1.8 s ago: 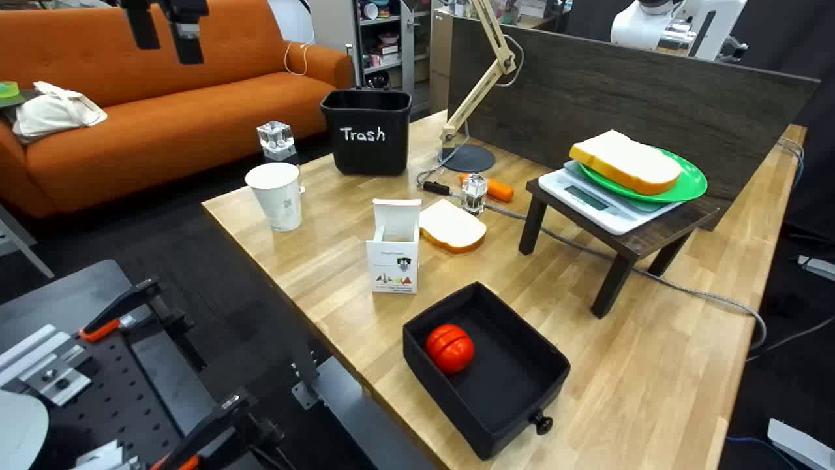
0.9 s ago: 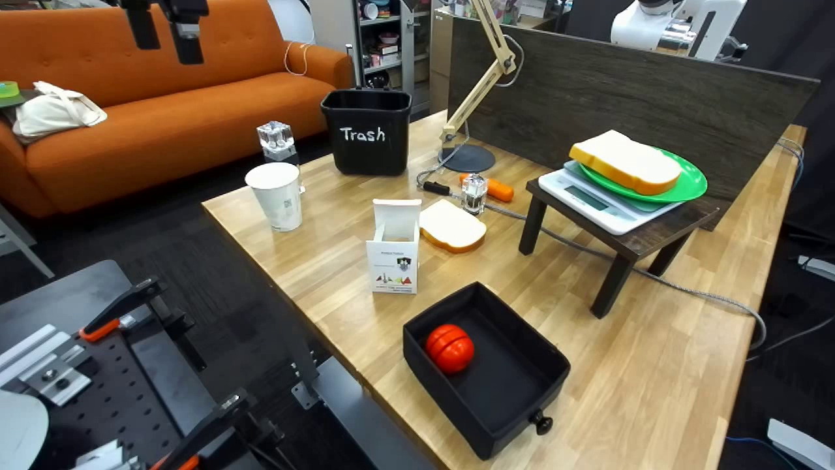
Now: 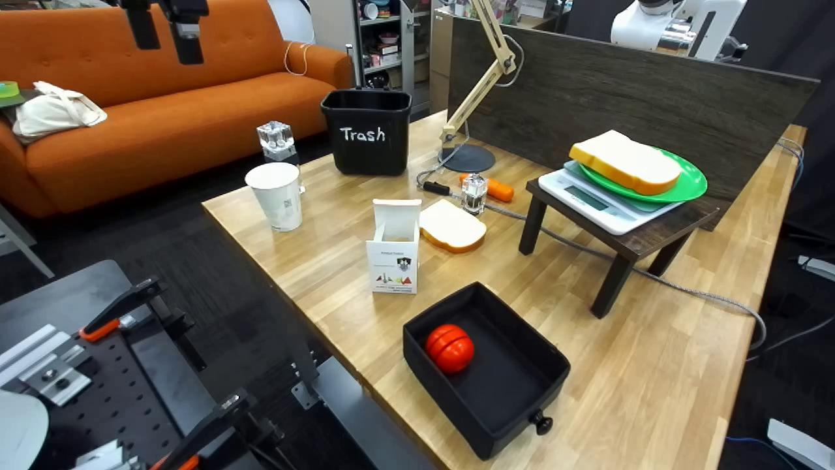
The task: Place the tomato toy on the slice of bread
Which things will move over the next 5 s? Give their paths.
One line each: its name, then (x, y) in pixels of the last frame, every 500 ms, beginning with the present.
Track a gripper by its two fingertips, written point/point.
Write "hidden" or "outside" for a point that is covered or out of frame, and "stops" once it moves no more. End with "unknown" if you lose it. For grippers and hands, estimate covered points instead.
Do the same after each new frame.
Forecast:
gripper: (189, 61)/(148, 47) (212, 59)/(169, 50) (245, 66)/(204, 58) (251, 77)/(211, 69) (289, 121)/(248, 112) (289, 120)/(247, 112) (314, 133)/(275, 119) (375, 175)/(335, 154) (376, 174)/(337, 153) (418, 232)/(378, 198) (456, 296)/(416, 255)

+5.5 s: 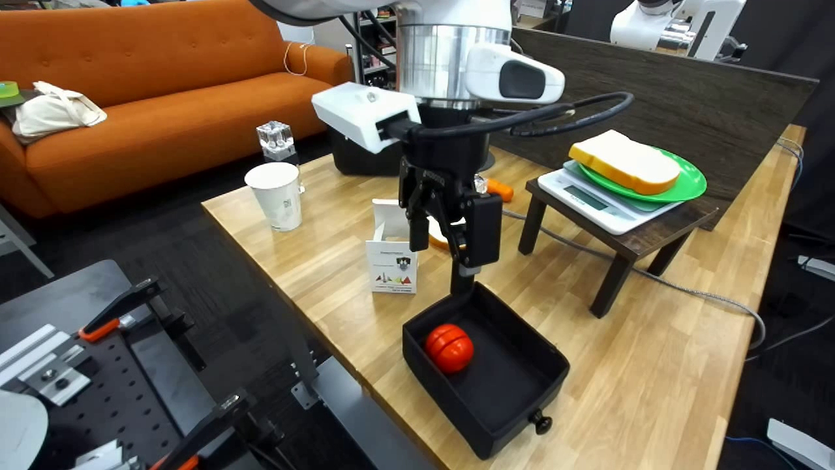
gripper: (459, 293)/(419, 253) (456, 297)/(417, 256) (468, 337)/(437, 289) (474, 352)/(444, 303) (472, 355)/(443, 306) (465, 373)/(437, 321) (459, 385)/(428, 333) (463, 385)/(431, 335) (452, 374)/(433, 344) (454, 374)/(433, 345) (442, 362)/(419, 336)

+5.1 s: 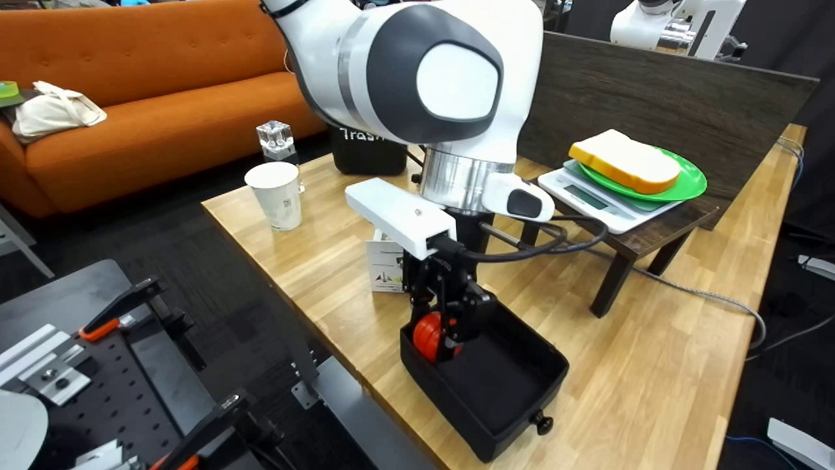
red tomato toy: (437, 337) (454, 300) (454, 236) (428, 198) (402, 160) (394, 146) (408, 148) (429, 168) (441, 192) (446, 201) (449, 203)
gripper: (441, 359)/(417, 333) (463, 322)/(435, 302) (463, 253)/(434, 243) (430, 164)/(403, 164) (402, 150)/(376, 155) (403, 151)/(376, 155) (419, 151)/(393, 155) (439, 177)/(416, 175) (452, 201)/(431, 195) (454, 218)/(434, 211) (465, 222)/(435, 212)

